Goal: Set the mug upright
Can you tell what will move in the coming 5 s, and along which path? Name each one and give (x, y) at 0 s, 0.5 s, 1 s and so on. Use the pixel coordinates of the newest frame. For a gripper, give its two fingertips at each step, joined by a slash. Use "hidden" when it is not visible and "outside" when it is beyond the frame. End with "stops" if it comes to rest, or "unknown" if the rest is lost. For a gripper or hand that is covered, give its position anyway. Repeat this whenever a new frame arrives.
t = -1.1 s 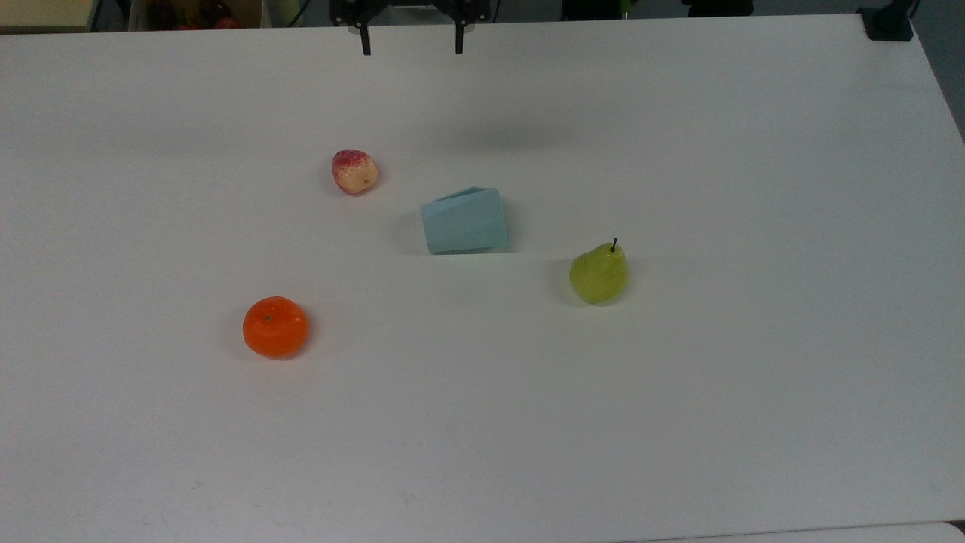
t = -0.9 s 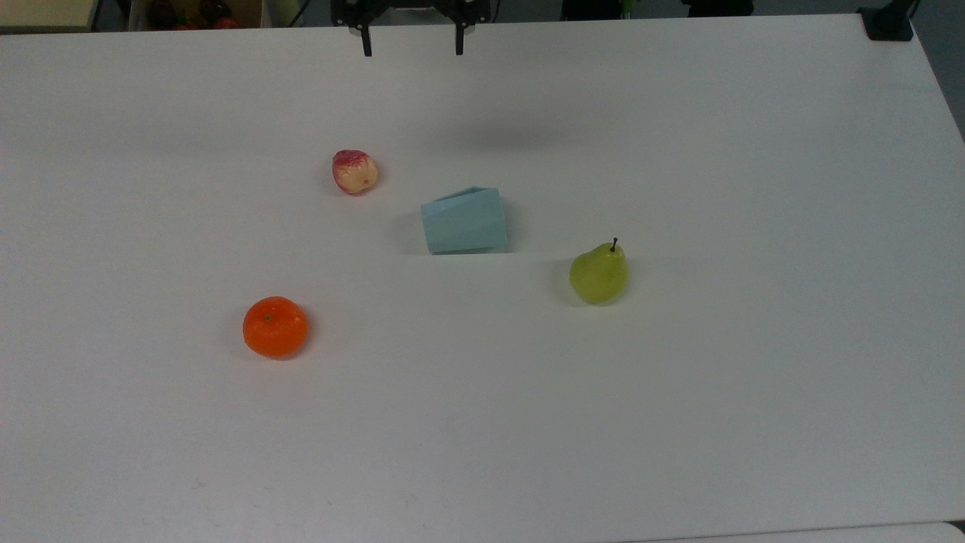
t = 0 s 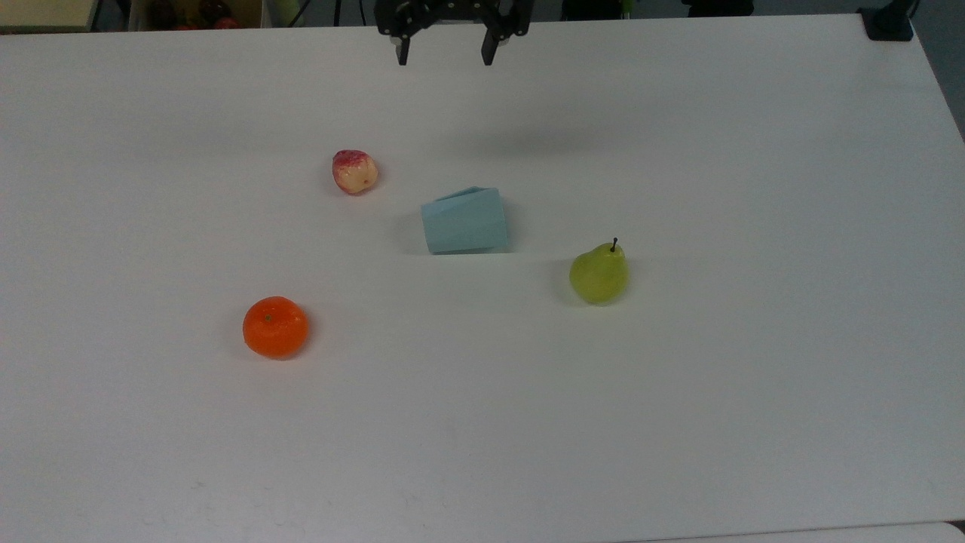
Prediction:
light blue faceted mug: (464, 222) (464, 222) (464, 222) (464, 222) (462, 218) (462, 205) (467, 182) (516, 190) (507, 201) stops
gripper: (404, 60)/(481, 61) (457, 109)/(517, 121) (477, 162)/(521, 182) (460, 191)/(495, 212) (445, 206)/(458, 215) (423, 200)/(428, 203) (435, 179)/(441, 181) (490, 201)/(497, 200) (473, 221)/(495, 215) (431, 195)/(497, 182) (349, 86)/(429, 88)

